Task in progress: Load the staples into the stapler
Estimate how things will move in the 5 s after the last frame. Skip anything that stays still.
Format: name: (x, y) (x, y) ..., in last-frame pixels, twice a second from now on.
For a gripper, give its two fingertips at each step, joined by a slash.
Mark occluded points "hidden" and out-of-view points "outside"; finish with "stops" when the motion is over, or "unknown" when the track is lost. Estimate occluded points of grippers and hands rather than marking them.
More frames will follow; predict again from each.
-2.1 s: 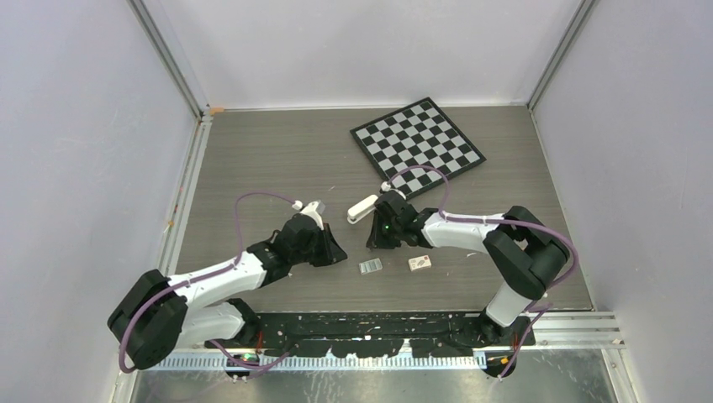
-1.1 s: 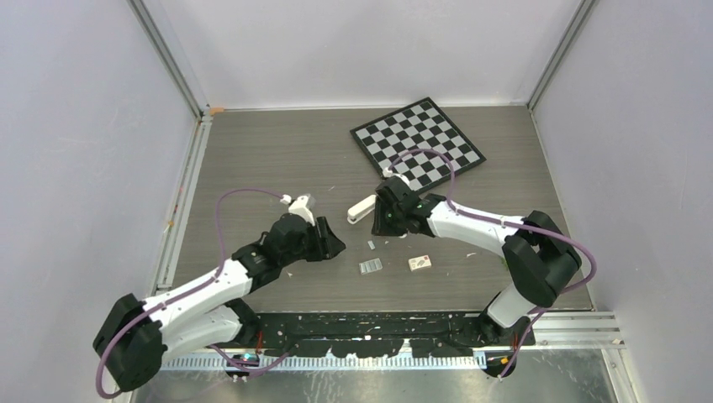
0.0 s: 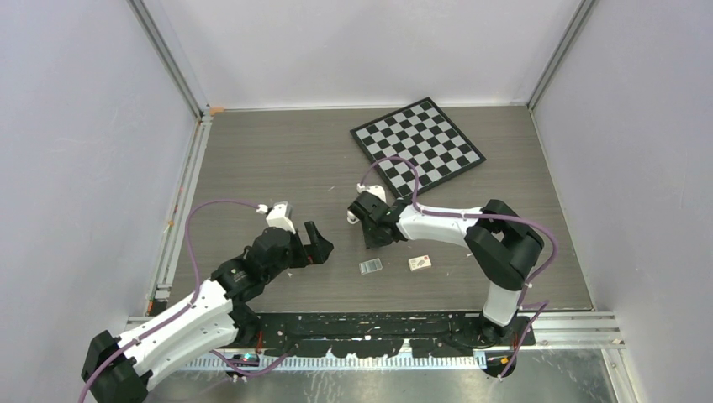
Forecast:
robot's left gripper: (303, 247)/(331, 244) (301, 247)/(329, 244) (296, 229)/(327, 231) stops
robot's right gripper: (371, 243)/(376, 242) (377, 238)/(381, 237) (397, 219)/(401, 219) stops

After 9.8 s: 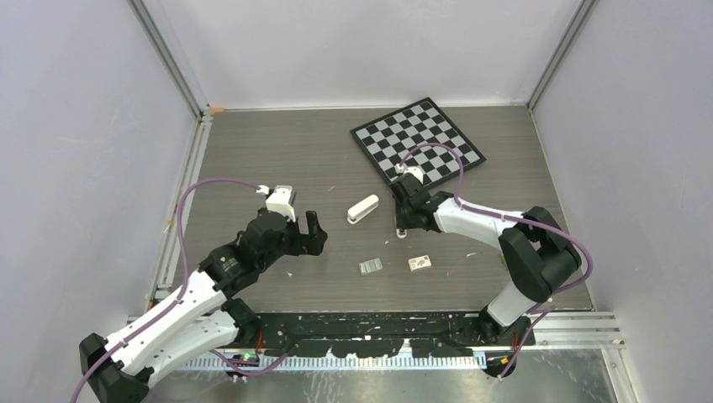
robot's left gripper: (294, 231)/(326, 234) (294, 231)/(326, 234) (294, 231)/(326, 234) (294, 231)/(326, 234) (294, 231)/(326, 234) (294, 231)/(326, 234) (294, 231)/(325, 234) (292, 232)/(324, 234) (294, 232)/(326, 235) (320, 231)/(344, 233) (370, 219)/(392, 224)
robot's right gripper: (401, 221)/(405, 221) (401, 220)/(405, 220) (401, 220)/(405, 220) (401, 222)/(405, 221) (400, 223)/(405, 222) (399, 223)/(406, 223) (398, 214)/(407, 213) (401, 218)/(411, 217) (402, 219)/(412, 218) (407, 192)/(420, 195) (394, 181)/(402, 184)

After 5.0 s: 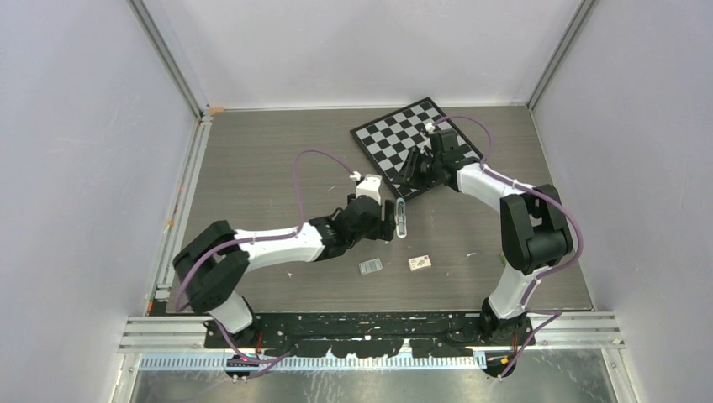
robot's left gripper: (371, 219)/(394, 223) (384, 226)/(405, 232) (389, 228)/(403, 232) (391, 229)/(400, 232) (390, 228)/(399, 231) (389, 227)/(399, 231) (389, 227)/(399, 231) (389, 226)/(398, 231) (381, 226)/(394, 233) (373, 212)/(386, 213) (378, 220)/(389, 221)
robot's right gripper: (394, 181)/(402, 184) (393, 185)/(400, 188) (395, 189)/(401, 192) (398, 193)/(405, 195) (398, 195)/(405, 198) (396, 190)/(405, 193) (393, 195)/(400, 197) (396, 204)/(402, 206) (403, 210)/(410, 213) (402, 211)/(409, 214) (398, 225)/(405, 227)

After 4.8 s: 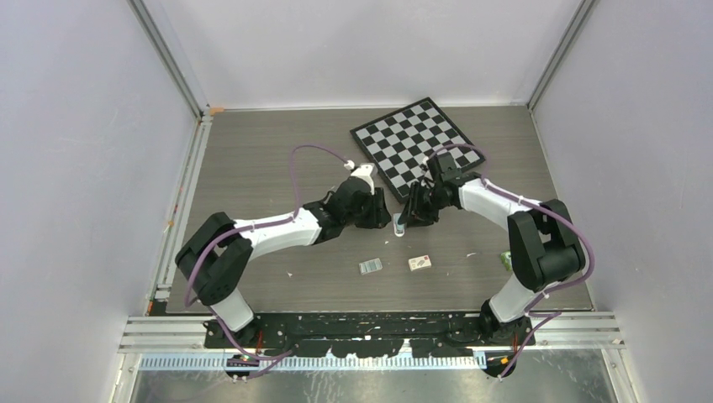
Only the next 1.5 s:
robot's left gripper: (377, 216)/(389, 217) (380, 227)/(390, 228) (383, 230)/(392, 231) (363, 205)/(382, 208)
robot's right gripper: (399, 222)/(407, 225) (398, 226)/(403, 227) (399, 227)/(403, 228) (403, 203)/(428, 208)

